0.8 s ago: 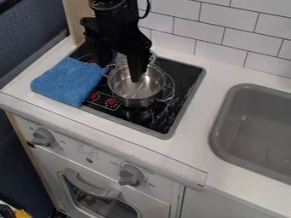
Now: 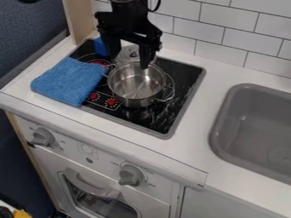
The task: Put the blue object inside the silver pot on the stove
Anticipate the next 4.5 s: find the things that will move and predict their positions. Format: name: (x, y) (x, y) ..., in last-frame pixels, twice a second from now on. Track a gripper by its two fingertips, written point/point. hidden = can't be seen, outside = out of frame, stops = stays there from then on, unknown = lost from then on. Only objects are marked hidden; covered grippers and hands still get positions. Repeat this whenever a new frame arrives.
blue block: (104, 46) (104, 46) (104, 46) (104, 46) (101, 46) (103, 38) (112, 28) (129, 44) (134, 64) (135, 80)
black robot gripper: (113, 57)/(144, 69) (104, 50)/(131, 60) (94, 42)/(118, 52) (90, 41)/(110, 49) (92, 49)/(108, 56) (93, 42)/(112, 48) (101, 33)/(121, 41) (117, 48)/(139, 59) (123, 68)/(143, 78) (125, 85)/(144, 93)

